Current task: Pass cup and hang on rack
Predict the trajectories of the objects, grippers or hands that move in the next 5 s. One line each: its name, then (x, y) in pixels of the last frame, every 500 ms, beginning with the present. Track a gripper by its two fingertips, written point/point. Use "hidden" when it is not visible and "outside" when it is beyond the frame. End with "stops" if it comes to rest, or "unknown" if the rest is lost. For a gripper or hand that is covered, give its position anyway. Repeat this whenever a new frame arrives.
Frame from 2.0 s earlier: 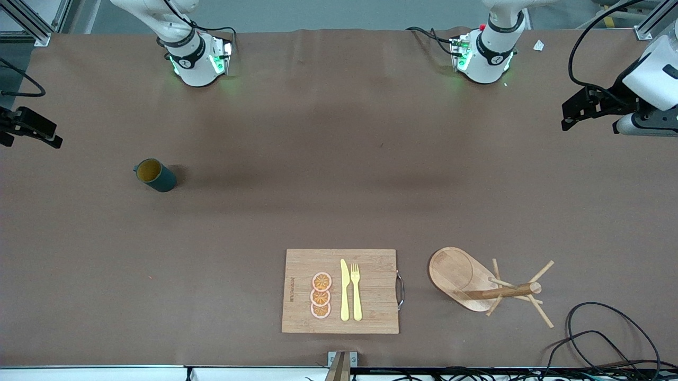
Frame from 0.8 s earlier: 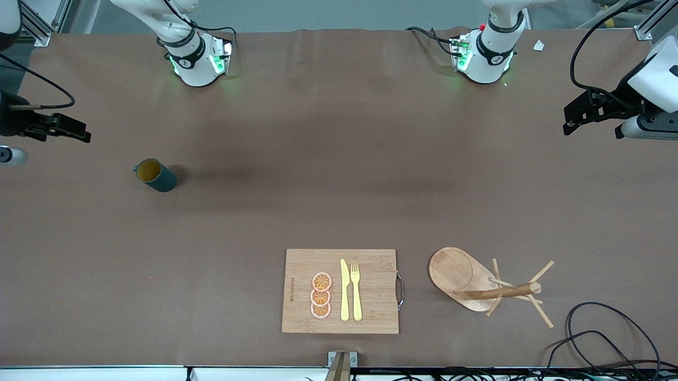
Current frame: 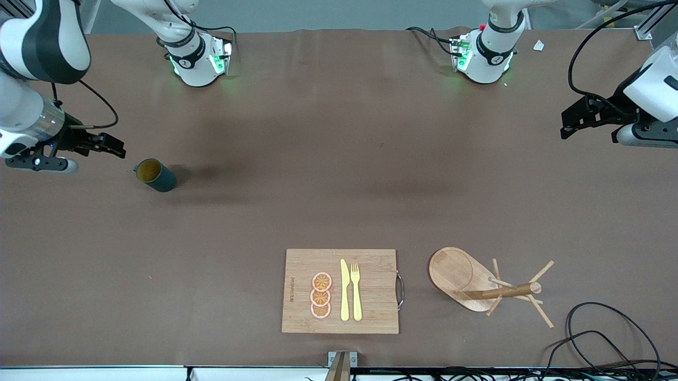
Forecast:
dark teal cup: (156, 175) (156, 175) (156, 175) (156, 175) (156, 175) (156, 175) (156, 175) (157, 176) (172, 171) (226, 153) (298, 132)
robot's right gripper: (89, 152)/(122, 155) (115, 167)/(146, 168) (127, 168)/(156, 170) (137, 171)/(165, 173) (145, 169)/(171, 171) (151, 173)/(175, 175) (158, 176)/(173, 177) (163, 177)/(168, 177) (167, 175)/(169, 175) (240, 153)/(241, 154) (302, 138)/(303, 139)

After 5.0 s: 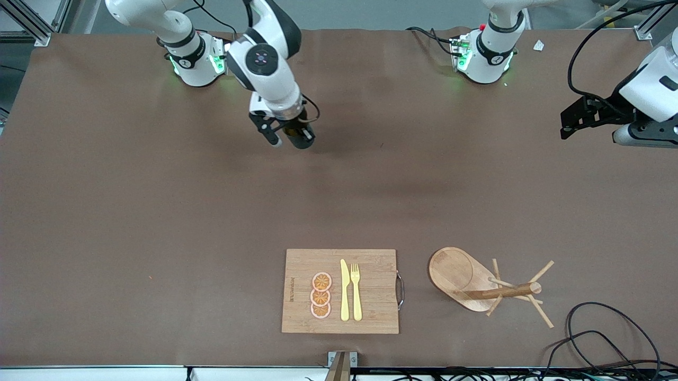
dark teal cup: (298, 132) (331, 141) (354, 143) (362, 150) (362, 160) stops
robot's left gripper: (564, 136)/(611, 139) (565, 136)/(612, 139) (566, 137)/(613, 139) (565, 137)/(612, 139) (565, 137)/(612, 139) (565, 137)/(613, 139) (565, 137)/(612, 139) (562, 137)/(609, 140) (544, 136)/(592, 139) (503, 148)/(547, 149) (445, 145)/(486, 141)
robot's right gripper: (302, 138)/(303, 139) (337, 149)/(337, 150) (358, 147)/(359, 148) (363, 156)/(364, 157) (367, 165)/(368, 167) (370, 170)/(371, 171) (363, 167)/(373, 179) (352, 148)/(372, 170) (327, 145)/(352, 167) (285, 152)/(315, 172) (211, 169)/(247, 185)

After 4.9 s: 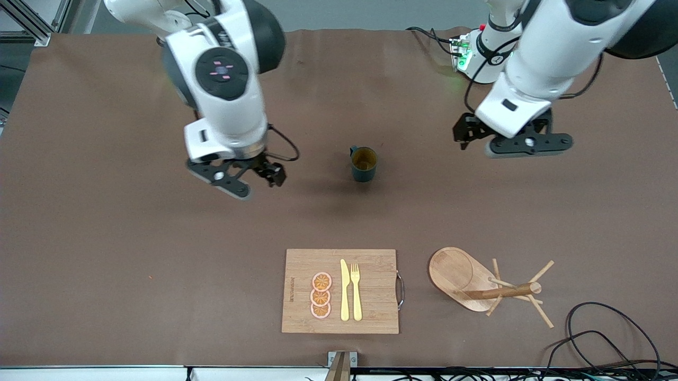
dark teal cup: (363, 164) (363, 164) (363, 164) (363, 164) (363, 164) (363, 164) (363, 164) (361, 165) (358, 173) (353, 185) (368, 192)
robot's left gripper: (462, 146)/(505, 143) (399, 139)/(436, 131) (364, 137)/(397, 124) (343, 145)/(369, 129) (342, 147)/(363, 131) (341, 153)/(361, 137) (345, 158)/(360, 147) (348, 158)/(355, 153) (343, 161)/(348, 158) (337, 176)/(342, 172) (345, 176)/(350, 171)
robot's right gripper: (235, 165)/(269, 183) (135, 163)/(176, 174) (49, 150)/(94, 156) (23, 156)/(69, 157) stops

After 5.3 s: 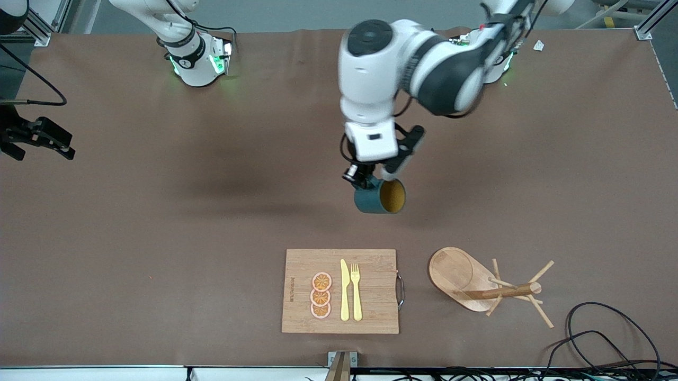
dark teal cup: (379, 197) (411, 216) (435, 238) (456, 261) (469, 271) (481, 278) (486, 279) (490, 281) stops
robot's left gripper: (362, 185)/(366, 179) (401, 206)/(404, 198) (438, 231)/(440, 223) (465, 257)/(464, 248) (480, 267)/(479, 259) (492, 273)/(490, 265) (504, 275)/(501, 267) (504, 276)/(502, 269) (509, 278)/(506, 270) (509, 280)/(505, 270) (519, 282)/(507, 248)

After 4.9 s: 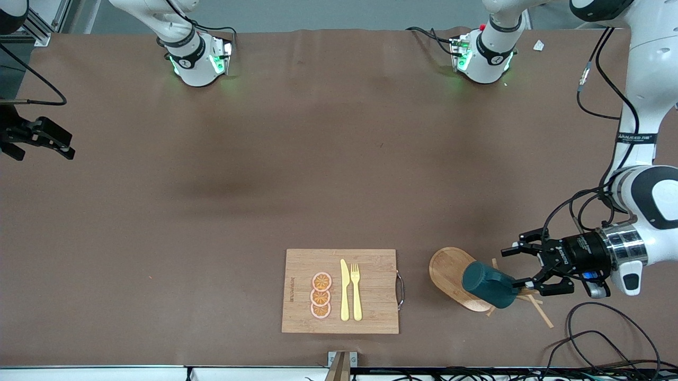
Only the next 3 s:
robot's left gripper: (513, 283)/(503, 256) (505, 249)/(510, 221) (510, 217)/(538, 197) (538, 181)/(580, 172) (556, 148)/(604, 145) (564, 127)/(610, 124) (557, 126)/(603, 124)

